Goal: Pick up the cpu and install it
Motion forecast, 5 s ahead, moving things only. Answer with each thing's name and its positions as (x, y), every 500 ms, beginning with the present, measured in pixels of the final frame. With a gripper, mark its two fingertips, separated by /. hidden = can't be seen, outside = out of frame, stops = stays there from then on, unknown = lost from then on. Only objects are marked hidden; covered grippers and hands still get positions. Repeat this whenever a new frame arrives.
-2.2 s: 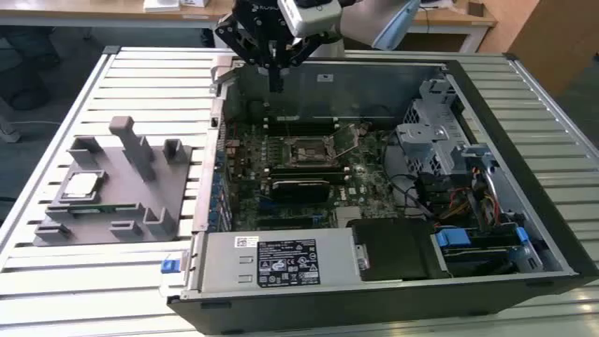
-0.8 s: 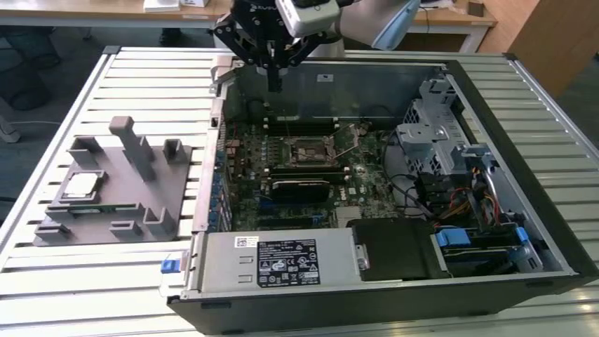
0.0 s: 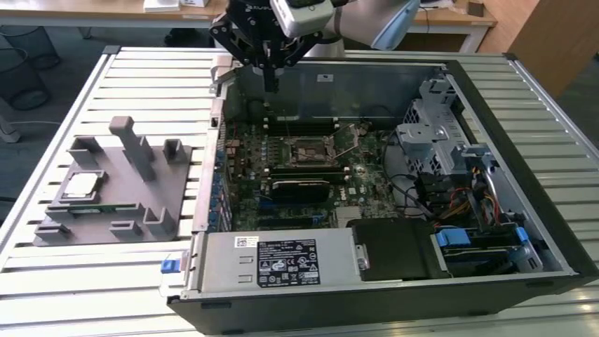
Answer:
gripper: (271, 103)/(270, 103) (268, 103)/(268, 103) (267, 103)/(267, 103) (264, 103)/(264, 103) (259, 104)/(258, 104) (254, 104)/(253, 104) (249, 104)/(249, 104) (243, 104)/(243, 104) (234, 105)/(233, 105) (223, 105)/(223, 105) (213, 106)/(213, 106)

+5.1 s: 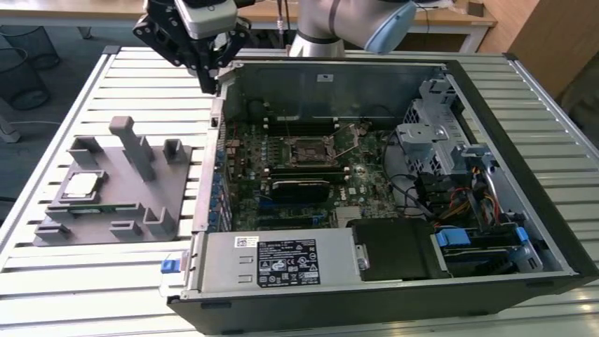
gripper: (211, 106)/(211, 106) (201, 106)/(201, 106) (191, 107)/(191, 107) (182, 107)/(181, 107) (172, 108)/(172, 108) (164, 108)/(163, 108) (155, 109)/(155, 109) (144, 110)/(143, 110) (127, 110)/(127, 110) (113, 111)/(113, 111) (101, 112)/(101, 112)

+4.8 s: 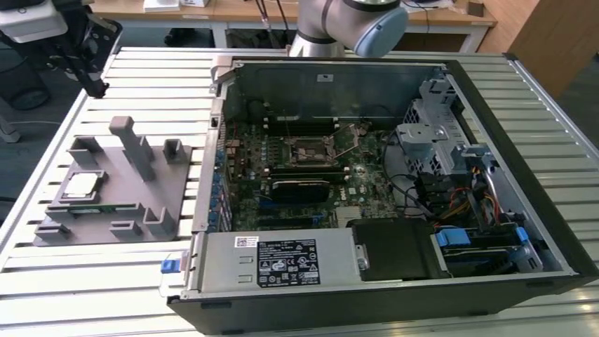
gripper: (106, 112)/(105, 112) (93, 112)/(93, 112) (81, 113)/(80, 113) (68, 114)/(68, 114) (57, 115)/(56, 115) (47, 116)/(46, 116) (38, 116)/(38, 116) (30, 117)/(30, 117) (23, 117)/(22, 117) (17, 118)/(17, 118) (17, 120)/(16, 120)

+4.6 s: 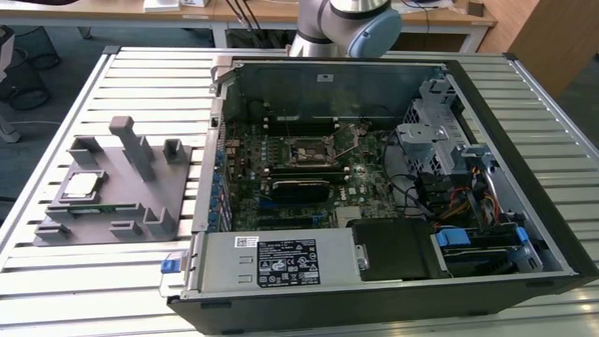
gripper: (16, 118)/(16, 118) (18, 121)/(17, 121) (21, 126)/(21, 126) (26, 131)/(25, 131) (29, 135)/(29, 135) (31, 137)/(30, 137) (40, 141)/(26, 141) (49, 145)/(21, 144) (57, 148)/(19, 147) (60, 152)/(22, 151) (63, 155)/(25, 155)

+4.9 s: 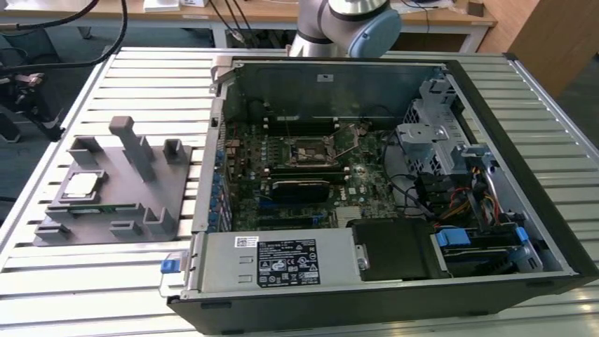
gripper: (62, 155)/(25, 155) (64, 158)/(27, 158) (66, 161)/(30, 161) (68, 165)/(32, 164) (70, 168)/(34, 168) (74, 172)/(38, 172) (75, 174)/(40, 173) (79, 176)/(44, 176) (83, 179)/(47, 179) (86, 182)/(51, 182) (89, 185)/(55, 186)

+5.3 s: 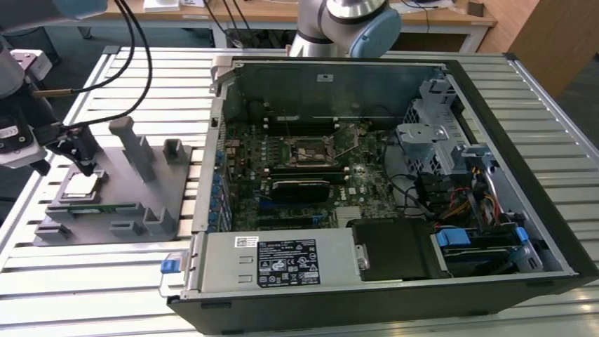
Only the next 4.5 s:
gripper: (92, 186)/(56, 187) (96, 189)/(58, 190) (98, 192)/(61, 193) (101, 194)/(64, 195) (102, 195)/(66, 196) (104, 196)/(67, 197) stops

